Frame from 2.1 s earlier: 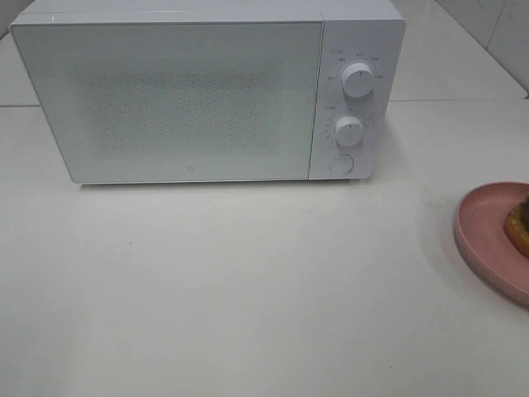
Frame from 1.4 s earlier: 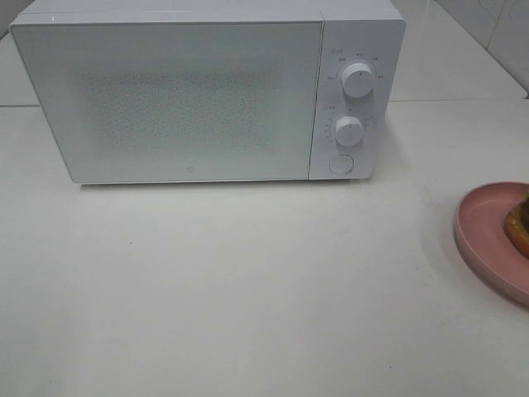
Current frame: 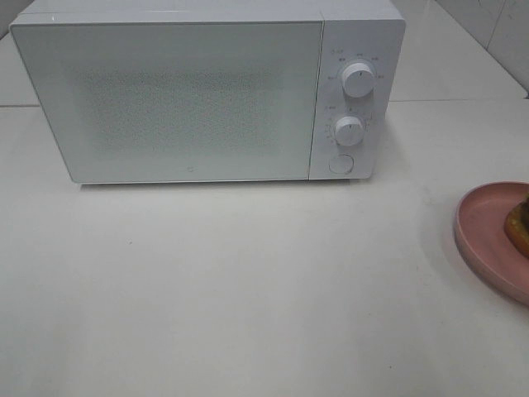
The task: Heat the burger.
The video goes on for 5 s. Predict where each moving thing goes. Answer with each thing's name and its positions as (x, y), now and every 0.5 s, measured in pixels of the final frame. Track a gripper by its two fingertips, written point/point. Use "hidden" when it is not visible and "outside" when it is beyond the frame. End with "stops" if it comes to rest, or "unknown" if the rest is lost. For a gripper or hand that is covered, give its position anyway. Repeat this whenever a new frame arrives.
black robot gripper: outside outside outside (474, 74)/(481, 73) (420, 121)/(426, 120) (374, 165)/(379, 164) (379, 172)/(383, 173) (389, 170)/(393, 173) (395, 174)/(396, 179) (379, 182)/(380, 188) (355, 181)/(355, 186)

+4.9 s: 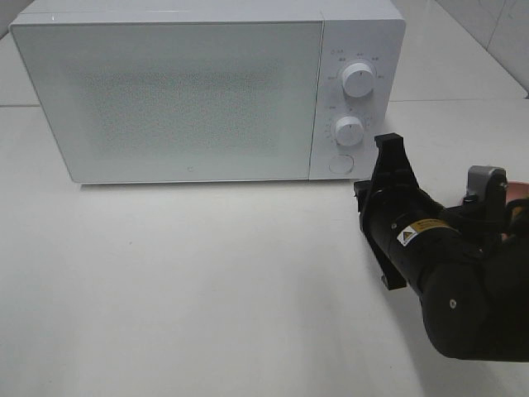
white microwave door: (175, 103) (175, 103) (175, 103) (175, 103) (175, 103) (175, 103) (175, 103) (175, 103) (171, 117) (165, 136) (119, 170)
black robot gripper: (357, 184)/(358, 189) (348, 170)/(349, 176) (350, 166)/(350, 172) (338, 161)/(338, 167) stops

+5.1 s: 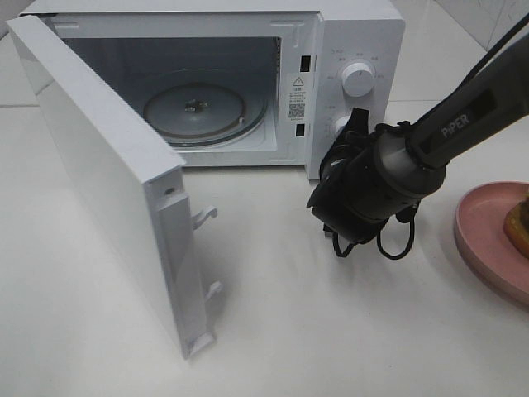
white microwave door: (112, 175) (78, 195) (58, 207) stops
black robot gripper: (340, 161)/(340, 166) (339, 162)/(339, 167) (339, 162)/(339, 167) (340, 161)/(341, 166) (338, 187)/(342, 190) (350, 242)/(357, 245) (398, 283)/(405, 288) (449, 235)/(461, 236) (468, 219)/(516, 209) (452, 231)/(520, 216) (436, 252)/(507, 233)

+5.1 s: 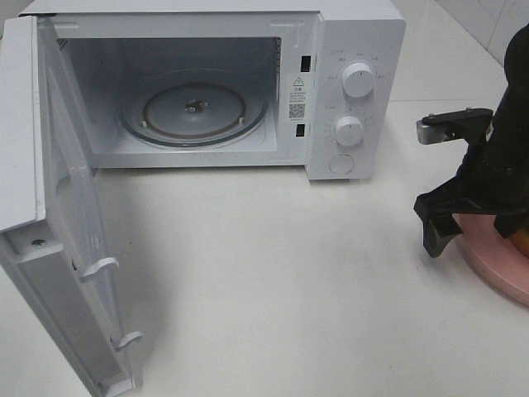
pink plate: (511, 243) (511, 243) (511, 243) (511, 243) (511, 243) (511, 243) (513, 244) (516, 247) (521, 253) (522, 253) (514, 251)
black robot gripper: (433, 256)/(504, 236) (426, 267)/(492, 249) (431, 271)/(493, 254) (449, 270)/(488, 260) (459, 267)/(478, 260) (464, 266)/(474, 259) (466, 268)/(476, 259) (474, 278)/(486, 268) (495, 298)/(506, 288) (502, 304)/(512, 294) (491, 314)/(498, 304)

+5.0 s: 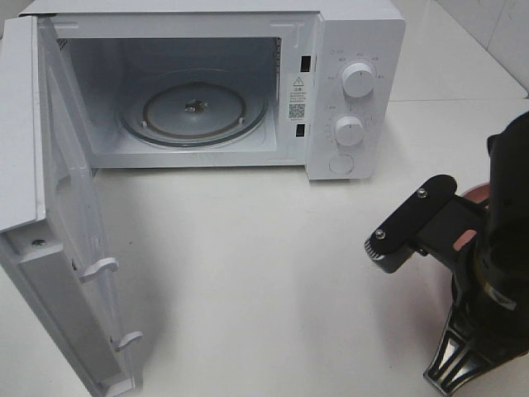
pink plate: (514, 251) (485, 249) (439, 247) (384, 245) (337, 233) (290, 221) (263, 205) (253, 201) (222, 202) (197, 180) (183, 162)
burger: hidden (499, 211) (448, 207) (381, 204) (325, 190) (268, 176) (237, 160) (230, 159) (201, 167) (180, 146) (168, 128)
black robot gripper: (491, 314)/(498, 304) (471, 321)/(475, 308) (450, 320)/(453, 305) (418, 313)/(421, 298) (379, 300)/(381, 285) (340, 287)/(342, 272) (320, 268)/(321, 253) (310, 251)/(311, 238) (273, 241)/(274, 229) (243, 213)/(244, 202) (222, 193)/(224, 182)

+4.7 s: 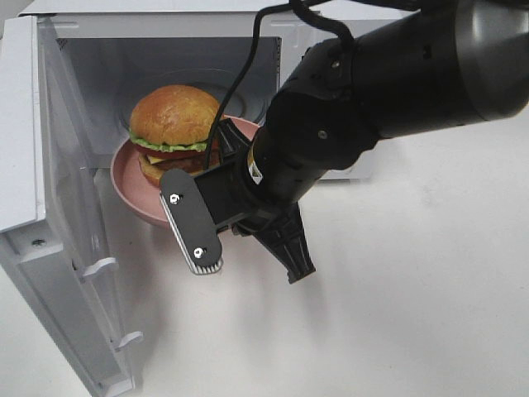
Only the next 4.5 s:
pink plate: (193, 172) (177, 156) (185, 121) (189, 110) (184, 99) (184, 104) (184, 102) (187, 106) stops
burger: (178, 138) (162, 121) (167, 81) (172, 72) (167, 65) (169, 70) (169, 69) (174, 75) stops
black robot gripper: (236, 203)/(238, 192) (212, 186)/(214, 175) (210, 151)/(212, 141) (208, 140)/(210, 131) (199, 128)/(201, 119) (197, 134)/(198, 125) (196, 132)/(198, 123) (194, 137)/(196, 118) (198, 171)/(197, 106) (207, 176)/(202, 99)

